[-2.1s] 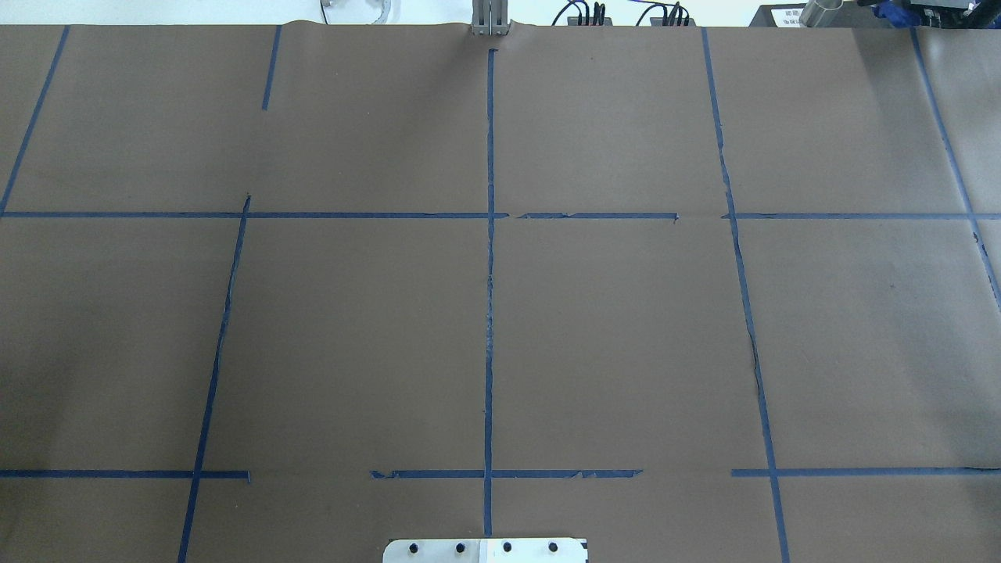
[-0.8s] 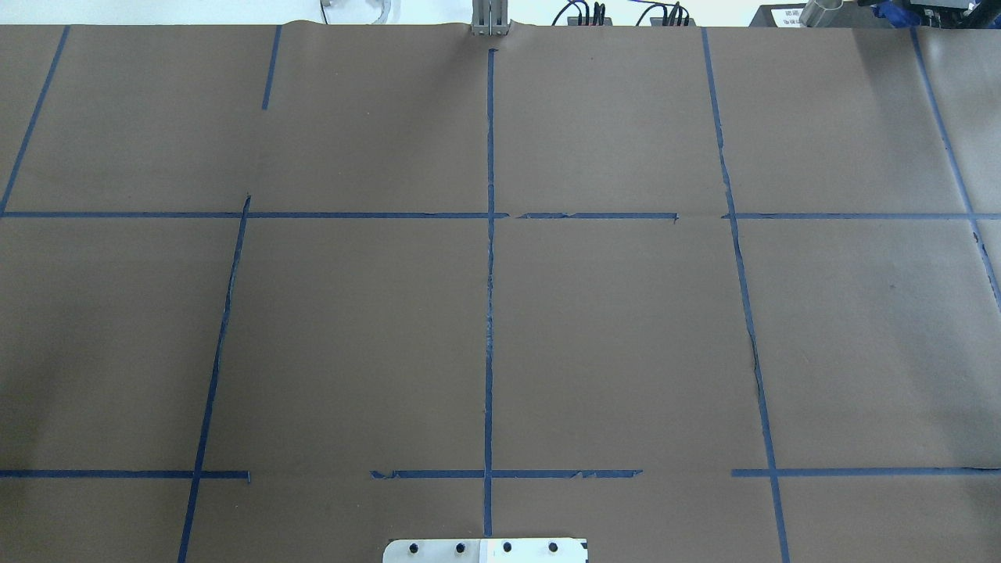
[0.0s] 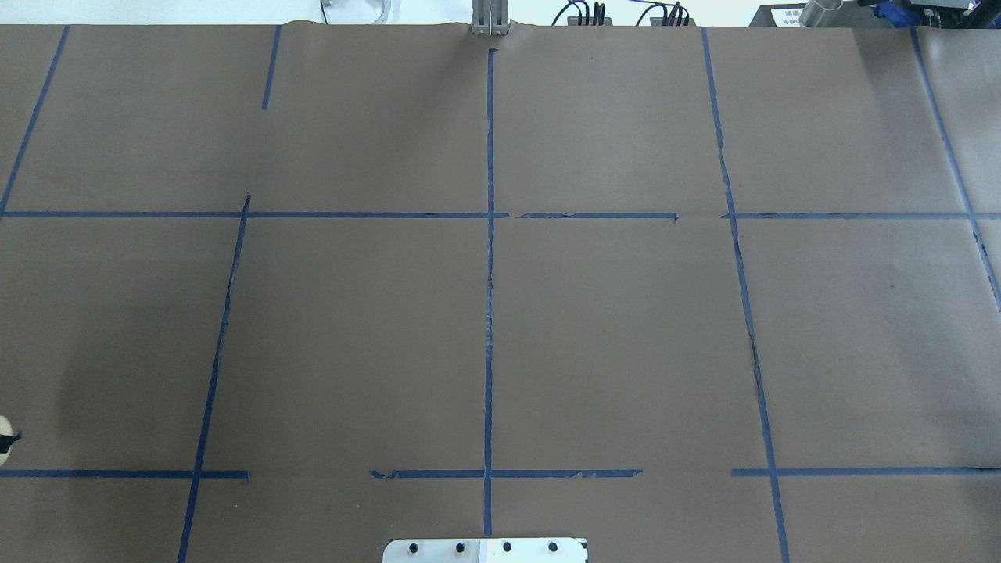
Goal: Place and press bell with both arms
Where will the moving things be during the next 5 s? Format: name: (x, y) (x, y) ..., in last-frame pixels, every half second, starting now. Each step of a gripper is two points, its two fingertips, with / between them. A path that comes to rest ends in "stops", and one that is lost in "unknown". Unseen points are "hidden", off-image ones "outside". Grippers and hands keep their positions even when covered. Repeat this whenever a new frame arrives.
light blue call bell: (0, 441) (189, 322) (315, 292) (375, 283) (472, 256) (487, 253) (489, 258) stops
robot's left gripper: outside/(15, 441) (181, 323)/(216, 316) (297, 290)/(337, 283) (400, 272)/(442, 266) (452, 260)/(493, 254) (468, 257)/(508, 252) (469, 262)/(509, 259) (468, 264)/(511, 261) (474, 251)/(525, 246) (470, 193)/(529, 179) (374, 191)/(433, 172)
robot's right gripper: outside outside outside outside outside outside outside outside outside (901, 213)/(960, 218) (705, 205)/(768, 213)

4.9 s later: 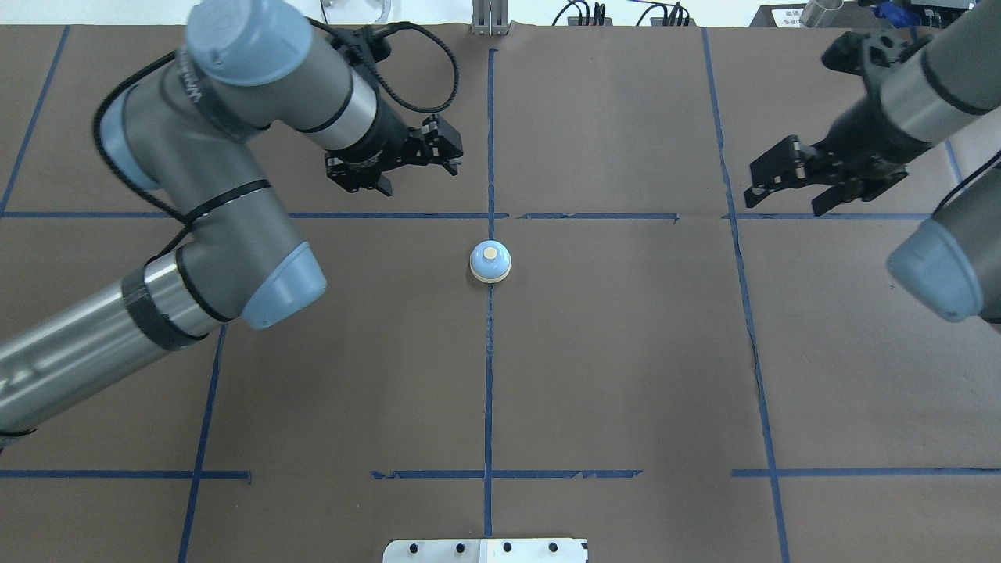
robot's left gripper: (394, 189)/(453, 170) (318, 207)/(378, 186) (288, 223)/(348, 201) (288, 225)/(348, 203) (289, 225)/(349, 202) (288, 225)/(348, 203) (288, 225)/(348, 202) (284, 226)/(344, 204) (190, 229)/(251, 216) outside/(50, 231) outside
robot's right gripper: (747, 203)/(809, 210) (575, 215)/(633, 229) (502, 222)/(517, 230) (494, 241)/(494, 241) (490, 254)/(490, 254) (493, 256)/(493, 256) (504, 243)/(504, 243) (621, 223)/(621, 223) (785, 207)/(817, 219) (996, 197)/outside outside

